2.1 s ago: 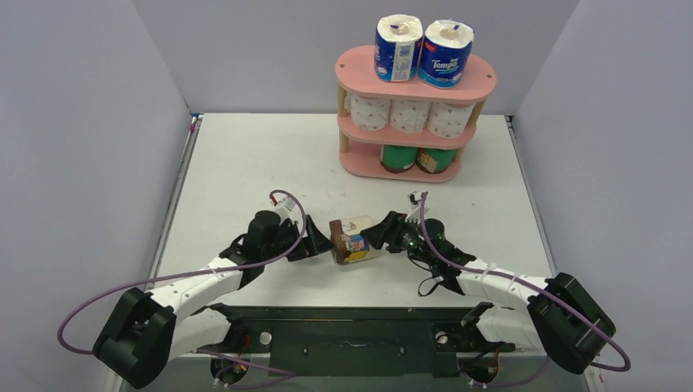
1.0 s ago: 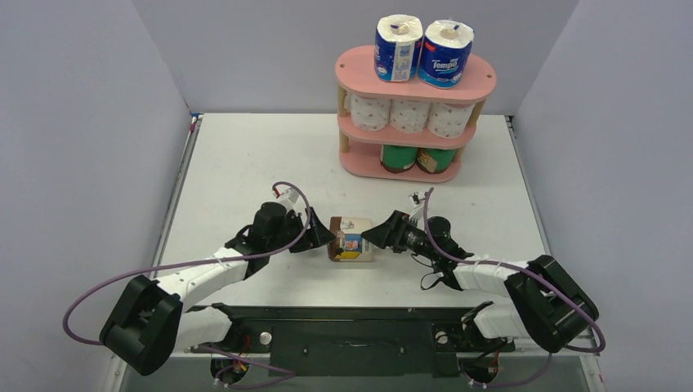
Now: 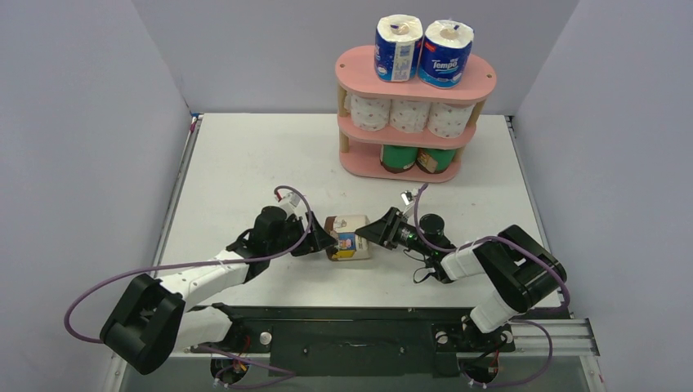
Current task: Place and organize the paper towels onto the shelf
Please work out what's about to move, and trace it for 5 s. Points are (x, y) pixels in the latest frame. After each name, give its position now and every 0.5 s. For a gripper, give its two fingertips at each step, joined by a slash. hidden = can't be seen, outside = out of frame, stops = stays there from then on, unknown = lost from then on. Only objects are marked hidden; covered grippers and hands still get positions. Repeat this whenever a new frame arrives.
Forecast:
cream and brown wrapped paper roll: (348, 237) (343, 236) (355, 240) (386, 225) (392, 223) (389, 230) stops
robot's left gripper: (321, 245)/(336, 241) (321, 247)/(335, 244) (322, 242)/(335, 240) (317, 239)/(330, 237) (315, 244)/(328, 241) (314, 248)/(327, 245) (313, 249)/(327, 245) (305, 250)/(323, 244) (300, 255)/(319, 247) stops
robot's right gripper: (356, 232)/(359, 234) (347, 229)/(350, 231) (357, 234)/(360, 235) (381, 218)/(387, 216) (379, 228)/(385, 225) (372, 234)/(378, 231) (369, 235)/(384, 227) (412, 201)/(437, 208) (402, 219)/(421, 227) (391, 225)/(410, 230) (393, 227)/(404, 230)

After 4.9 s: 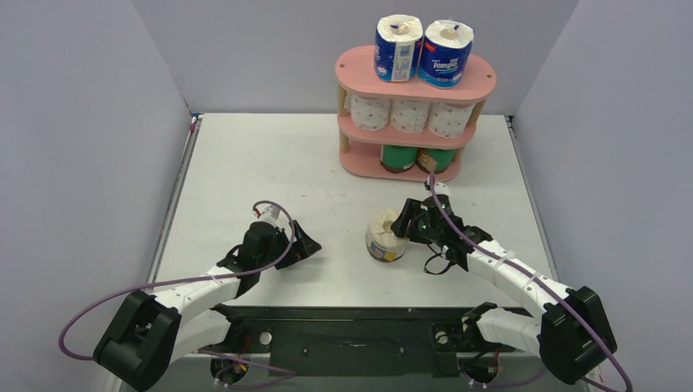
cream and brown wrapped paper roll: (387, 235) (387, 232) (380, 204) (371, 185) (365, 172) (364, 167) (362, 162) stops
robot's right gripper: (392, 227)/(405, 230) (395, 223)/(403, 226) (392, 198)/(399, 202) (380, 175)/(386, 179) (376, 167)/(382, 171) (374, 161)/(379, 166) (372, 155)/(378, 160) (373, 156)/(378, 162) (372, 152)/(377, 158) stops

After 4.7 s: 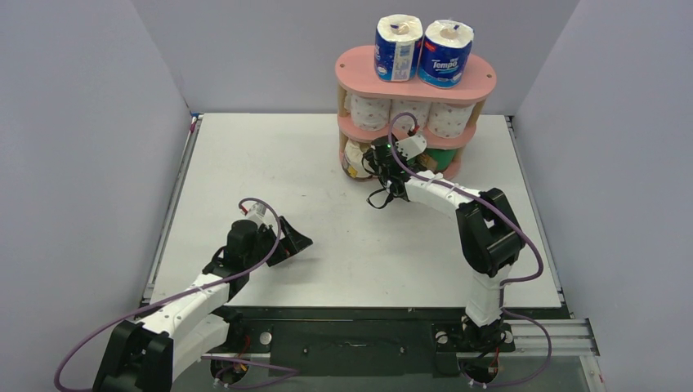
robot's left gripper: (294, 250)/(311, 241) (296, 251)/(314, 242) (319, 209)/(336, 199) (328, 199)/(345, 192) (339, 180)/(356, 175) (344, 182)/(361, 178) (344, 182)/(362, 179) (344, 180)/(362, 177) (344, 177)/(363, 173) (344, 177)/(362, 173) (341, 167)/(359, 162)
robot's right gripper: (370, 150)/(377, 158) (367, 150)/(375, 160) (372, 151)/(379, 161) (372, 151)/(381, 162) (370, 151)/(381, 163) (372, 145)/(386, 161) (386, 150)/(400, 164) (404, 174)/(420, 184) (417, 200)/(433, 209) (427, 215)/(443, 223) (431, 218)/(448, 226)

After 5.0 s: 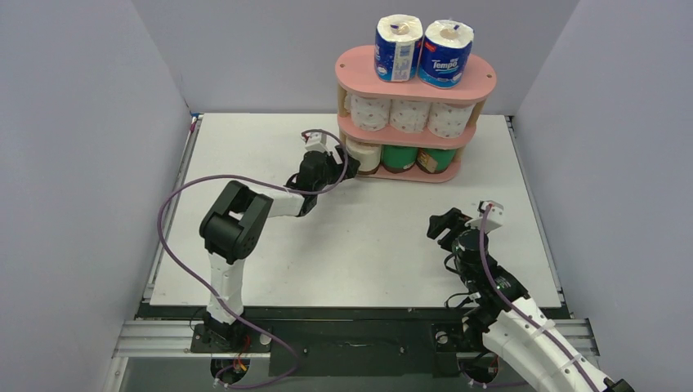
robot's left gripper: (341, 166)/(359, 162) (332, 171)/(349, 166) (346, 172)/(360, 168) (351, 170)/(362, 167) (352, 167)/(360, 164) (354, 164)/(362, 161) (351, 171)/(359, 168) (357, 155)/(365, 153) (354, 165)/(362, 162) (381, 174)/(389, 172) (387, 173)/(395, 171)
robot's right gripper: (432, 218)/(448, 226) (436, 219)/(452, 227) (453, 218)/(467, 227) (455, 221)/(469, 231) stops

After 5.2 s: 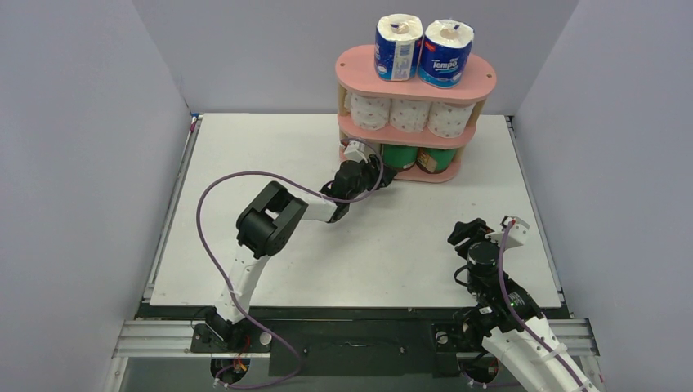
robot's left gripper: (388, 171)/(396, 170) (389, 172)/(398, 170) (380, 181)/(390, 179) (354, 195)/(369, 193) (323, 200)/(349, 195) (273, 210)/(302, 202) (219, 202)/(247, 190) (220, 212)/(248, 203) (219, 207)/(247, 198) (225, 204)/(254, 199) (226, 204)/(255, 199)
robot's right gripper: (457, 224)/(471, 233) (458, 224)/(471, 233) (458, 224)/(471, 233) (442, 220)/(461, 230) (441, 213)/(461, 227) (431, 207)/(452, 221) (453, 199)/(471, 218) (452, 194)/(472, 214) (483, 191)/(505, 212) (476, 202)/(502, 216) (468, 188)/(495, 198)

